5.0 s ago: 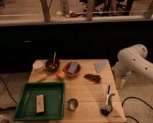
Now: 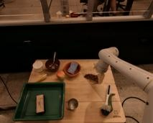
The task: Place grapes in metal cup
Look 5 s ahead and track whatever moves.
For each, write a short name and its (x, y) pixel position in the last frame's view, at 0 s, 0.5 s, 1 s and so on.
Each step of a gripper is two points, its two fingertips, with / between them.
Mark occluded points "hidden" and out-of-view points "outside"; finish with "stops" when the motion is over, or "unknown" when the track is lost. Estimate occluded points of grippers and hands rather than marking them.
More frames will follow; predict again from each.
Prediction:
bunch of dark grapes: (93, 78) (92, 78) (92, 78) (91, 78) (90, 78) (90, 78) (89, 78) (88, 78) (87, 77) (87, 77) (86, 77)
robot's right gripper: (99, 83)/(95, 70) (98, 84)/(93, 71) (97, 84)/(92, 71) (96, 84)/(91, 72) (95, 85)/(91, 73) (93, 82)/(91, 77) (93, 78)/(93, 77) (92, 76)/(92, 76) (91, 76)/(90, 75) (88, 76)/(87, 75) (84, 78)/(84, 77)

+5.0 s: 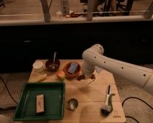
bunch of dark grapes: (86, 77) (85, 80) (83, 82) (82, 84) (81, 86) (79, 89) (78, 91) (77, 93) (75, 96) (74, 98) (72, 100)
robot's right gripper: (84, 78)/(84, 77) (83, 79)/(83, 79) (82, 82)/(81, 81) (81, 85)/(80, 84) (79, 88)/(78, 88) (76, 92)/(75, 92) (75, 95)/(74, 94) (74, 96)/(73, 95) (74, 97)/(73, 96) (74, 97)/(73, 97) (74, 98)/(73, 97)

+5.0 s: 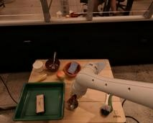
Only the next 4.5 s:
robot's right gripper: (74, 98)/(73, 97) (74, 98)/(73, 98) (74, 98)/(72, 98) (73, 98)/(72, 98) (73, 98)/(72, 98) (73, 98)/(72, 98) (72, 98)/(71, 98) (71, 98)/(70, 98) (72, 98)/(69, 98) (79, 101)/(64, 98)

